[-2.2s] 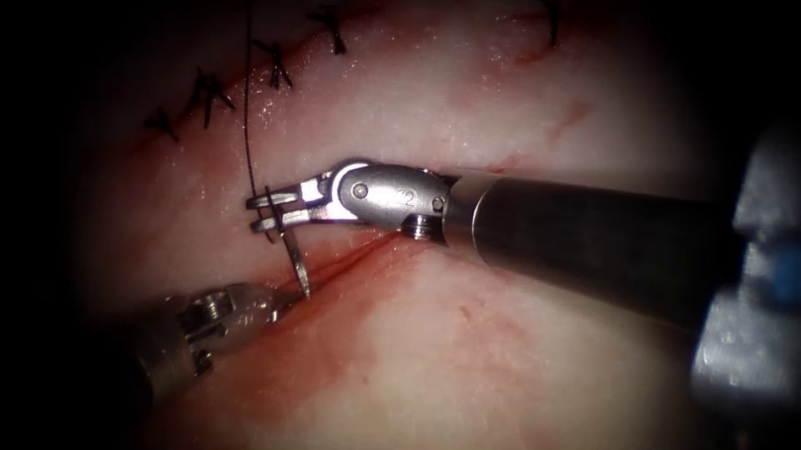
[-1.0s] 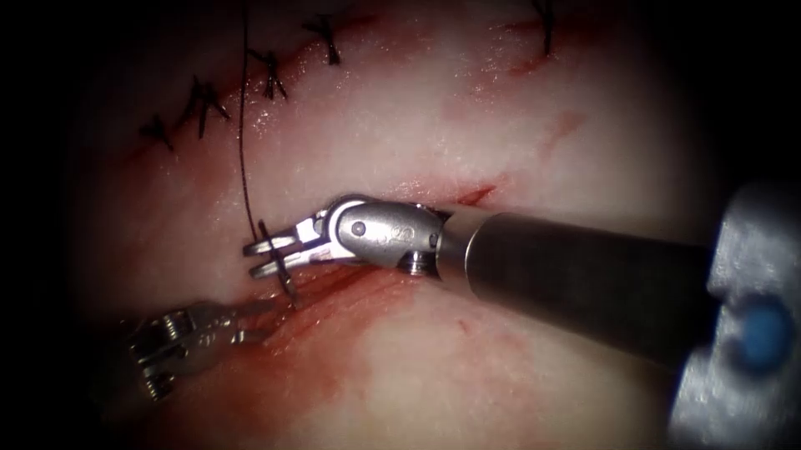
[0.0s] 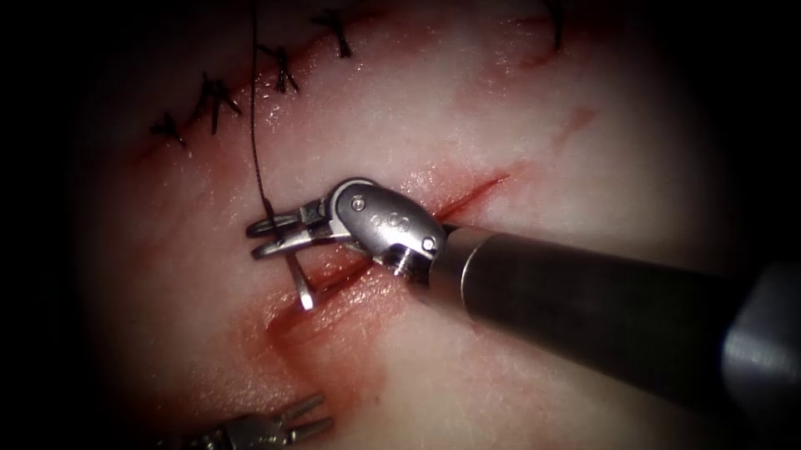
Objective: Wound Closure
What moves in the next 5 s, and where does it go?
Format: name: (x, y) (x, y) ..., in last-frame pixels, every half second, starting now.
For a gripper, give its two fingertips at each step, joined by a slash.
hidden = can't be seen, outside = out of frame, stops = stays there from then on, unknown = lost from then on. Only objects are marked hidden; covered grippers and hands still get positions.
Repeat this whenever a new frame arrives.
curved suture needle: (293, 265) (293, 263) (294, 260) (292, 258) (294, 251) (298, 256) (300, 273) (302, 289) (303, 302) (305, 316) (298, 329)
black suture thread: (253, 112) (252, 114) (251, 120) (247, 132) (251, 129) (253, 132) (253, 144) (254, 158) (257, 172) (260, 183) (259, 190)
left gripper: (323, 397)/(333, 423) (338, 406)/(345, 431) (343, 393)/(349, 414) (341, 390)/(348, 411) (340, 388)/(347, 408) (339, 387)/(346, 407) (339, 389)/(345, 407) (338, 393)/(345, 408) (337, 394)/(343, 410) stops
right gripper: (247, 231)/(253, 255) (247, 235)/(254, 257) (248, 233)/(254, 252) (247, 231)/(250, 249) (253, 224)/(255, 239) (258, 233)/(258, 247) (260, 252)/(260, 266) (261, 269)/(261, 283) (263, 283)/(262, 297) (264, 296)/(263, 311) (252, 301)/(252, 319)

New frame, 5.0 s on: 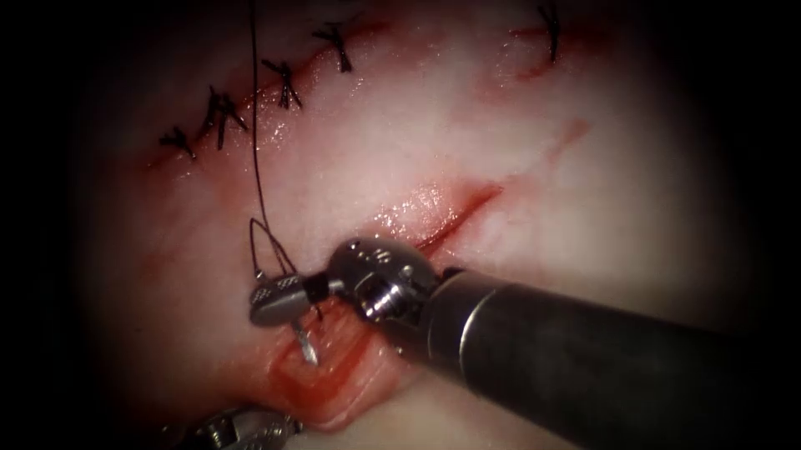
curved suture needle: (298, 329) (308, 335) (314, 340) (299, 336) (300, 344) (295, 351) (278, 393) (273, 348) (267, 268) stops
black suture thread: (259, 190) (265, 198) (255, 208) (255, 207) (253, 216) (256, 226) (269, 246) (271, 231) (265, 211) (263, 206) (263, 204)
left gripper: (333, 394)/(339, 411) (333, 394)/(339, 411) (314, 398)/(320, 415) (313, 399)/(320, 416) (310, 404)/(316, 421) (307, 408)/(313, 425) (302, 398)/(308, 414) (312, 389)/(317, 401) stops
right gripper: (252, 301)/(252, 319) (262, 301)/(264, 325) (281, 303)/(284, 330) (255, 302)/(259, 328) (262, 313)/(263, 342) (256, 323)/(255, 352) (244, 376)/(242, 404) (256, 332)/(257, 361) (269, 252)/(286, 322) (259, 228)/(272, 305) (231, 235)/(249, 305)

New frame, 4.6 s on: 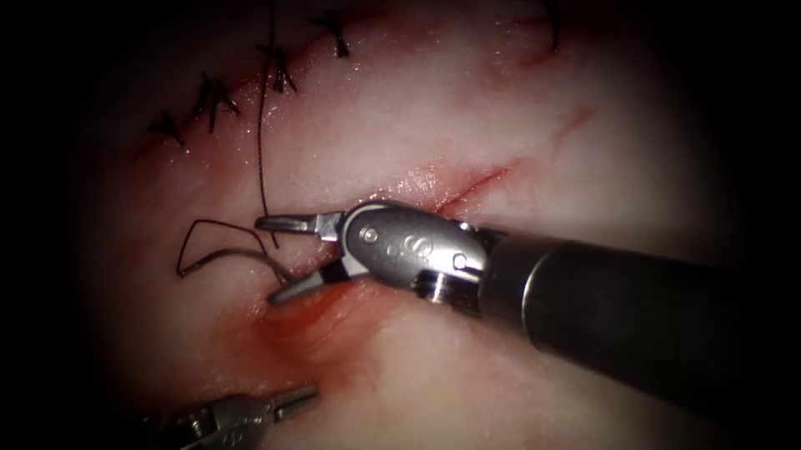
curved suture needle: (269, 262) (270, 262) (272, 262) (270, 266) (273, 274) (281, 285) (283, 300) (285, 315) (290, 334) (290, 350) (294, 385)
black suture thread: (263, 205) (263, 204) (263, 202) (263, 204) (264, 203) (265, 200) (265, 206) (264, 214) (268, 221) (271, 231) (273, 239)
left gripper: (314, 386)/(318, 397) (314, 387)/(318, 399) (314, 387)/(318, 399) (314, 388)/(318, 400) (315, 389)/(319, 400) (318, 389)/(321, 399) (318, 392)/(322, 403) (319, 396)/(323, 408) (313, 403)/(318, 416) (310, 410)/(315, 423) (309, 410)/(314, 422)
right gripper: (257, 224)/(269, 301) (224, 238)/(244, 306) (206, 228)/(227, 294) (203, 247)/(213, 283) (208, 254)/(213, 278) (220, 252)/(223, 276) (225, 264)/(226, 288) (227, 281)/(228, 302) (232, 299)/(232, 321) (230, 316)/(230, 341) (236, 354)/(236, 379)

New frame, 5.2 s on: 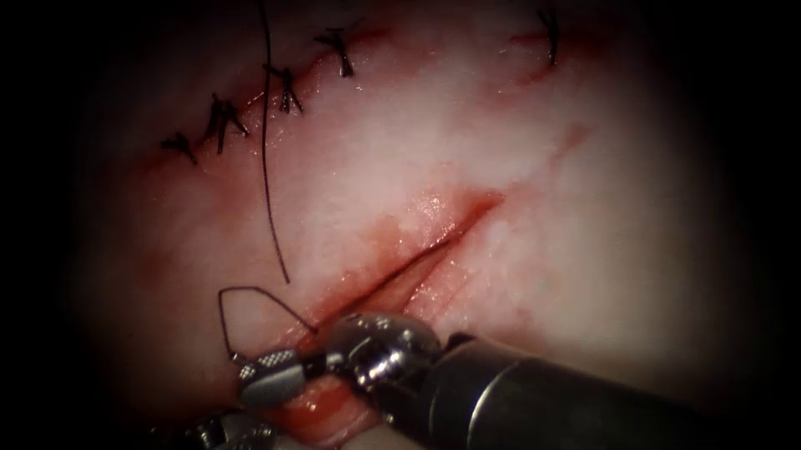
curved suture needle: (297, 400) (294, 366) (291, 332) (288, 297) (289, 297) (289, 297) (298, 285) (304, 337) (310, 388) (317, 440) (267, 443)
black suture thread: (274, 243) (272, 230) (271, 217) (269, 204) (269, 204) (268, 201) (268, 194) (274, 197) (280, 200) (285, 204) (282, 211)
left gripper: (309, 409)/(314, 421) (303, 393)/(311, 411) (297, 377)/(307, 401) (290, 361)/(304, 391) (308, 336)/(329, 379) (329, 329)/(350, 376) (337, 331)/(344, 351) outside outside outside outside
right gripper: (239, 371)/(239, 396) (268, 307)/(271, 335) (297, 244)/(303, 275) (327, 180)/(335, 214) (376, 196)/(387, 229) (372, 211)/(384, 244) (396, 251)/(404, 279) (379, 258)/(390, 298) (362, 265)/(375, 318) (345, 273)/(360, 337) (326, 281)/(343, 351)

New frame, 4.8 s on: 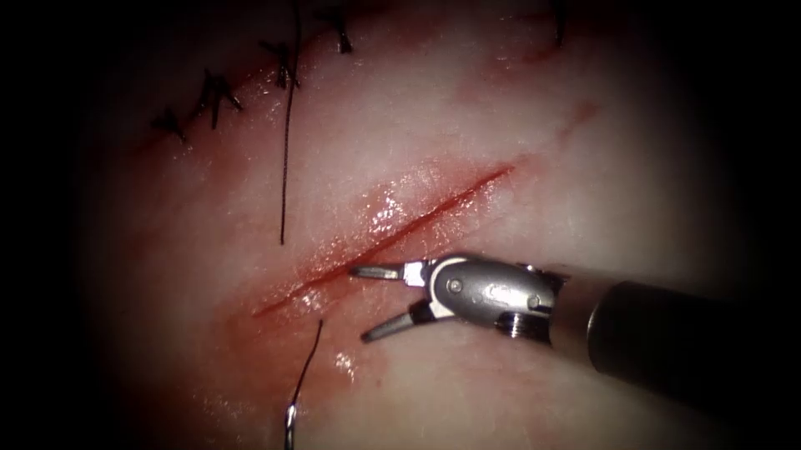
curved suture needle: (290, 444) (233, 442) (224, 445) (198, 439) (192, 413) (53, 330) (76, 335) (93, 352) (148, 366) (103, 341) (103, 333)
black suture thread: (283, 206) (280, 217) (274, 222) (277, 240) (278, 244) (275, 240) (275, 239) (275, 241) (317, 340) stops
left gripper: outside outside outside outside outside (90, 416)/(98, 436) (116, 419)/(124, 441) (131, 440)/(138, 448) (184, 440)/(189, 448) (140, 410)/(146, 430) (144, 397)/(152, 420)
right gripper: (349, 271)/(363, 339) (292, 296)/(313, 370) (307, 339)/(309, 351) (314, 371)/(318, 384) (303, 448)/(307, 448) (328, 347)/(354, 425) (307, 302)/(325, 366) (288, 335)/(292, 347) (325, 448)/(330, 448) (272, 423)/(297, 448) (300, 420)/(317, 442)

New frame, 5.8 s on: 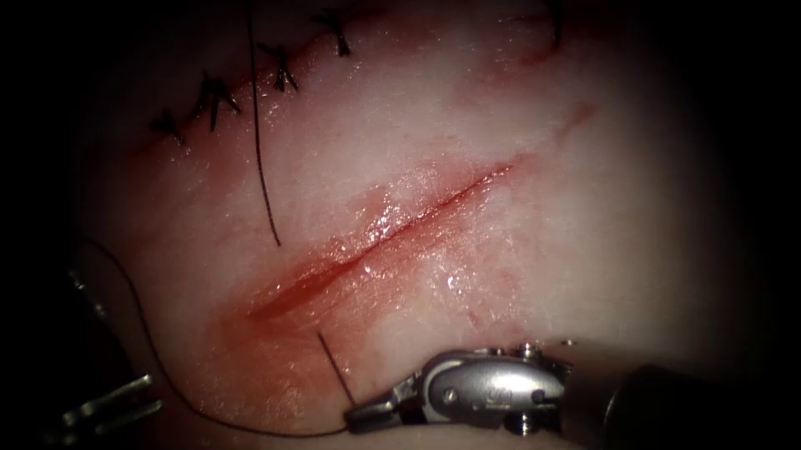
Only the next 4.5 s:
curved suture needle: (104, 320) (125, 349) (73, 286) (71, 291) (85, 295) (98, 299) (107, 303) (108, 307) (110, 312) (120, 316)
left gripper: (150, 378)/(161, 404) (170, 404)/(179, 430) (128, 335)/(140, 357) (131, 340)/(144, 363) (144, 344)/(157, 366) (157, 349)/(171, 369) (166, 353)/(180, 373) (167, 357)/(181, 378) (169, 362)/(182, 383) (182, 365)/(193, 387)
right gripper: (345, 415)/(349, 429) outside (328, 320)/(358, 387) (279, 310)/(297, 352) (302, 339)/(326, 390) (324, 368)/(354, 427) (334, 379)/(363, 436) (324, 364)/(343, 402) (314, 349)/(322, 367) outside

